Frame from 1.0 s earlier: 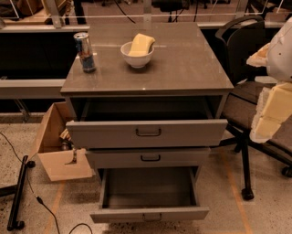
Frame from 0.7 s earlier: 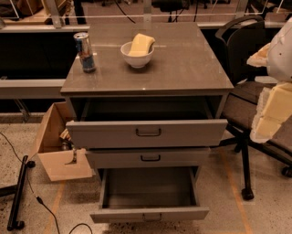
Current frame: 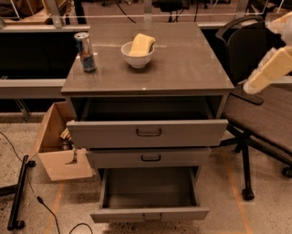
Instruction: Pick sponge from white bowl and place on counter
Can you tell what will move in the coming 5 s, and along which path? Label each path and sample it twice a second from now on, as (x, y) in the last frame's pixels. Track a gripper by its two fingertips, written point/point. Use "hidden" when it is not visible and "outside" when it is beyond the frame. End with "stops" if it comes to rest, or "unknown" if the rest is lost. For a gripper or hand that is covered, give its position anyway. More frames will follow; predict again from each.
robot gripper with yellow fingers: (248, 89)/(246, 84) (237, 59)/(237, 55) (218, 38)/(218, 35) (216, 38)/(216, 35) (209, 35)/(209, 32) (182, 27)/(183, 25) (166, 24)/(167, 23) (152, 22)/(154, 21) (140, 18)/(142, 19) (132, 24)/(134, 24) (128, 30)/(130, 31)

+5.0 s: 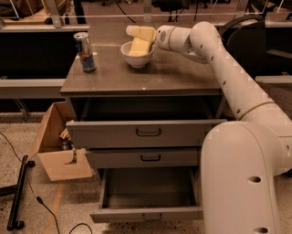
yellow sponge: (141, 47) (141, 47) (141, 46) (142, 43) (149, 36) (159, 33) (170, 37) (177, 41) (175, 48) (175, 55) (178, 63)
white bowl: (137, 54) (137, 54) (136, 54) (136, 54) (139, 53) (142, 53) stops
robot gripper with yellow fingers: (128, 30)/(130, 31) (132, 35)/(134, 34) (135, 36)/(137, 35) (140, 33)/(141, 32) (148, 25)/(149, 24) (159, 20)/(160, 20) (170, 24)/(171, 23) (178, 29)/(179, 28) (177, 36)/(177, 34) (173, 41)/(174, 39) (167, 42)/(170, 41)

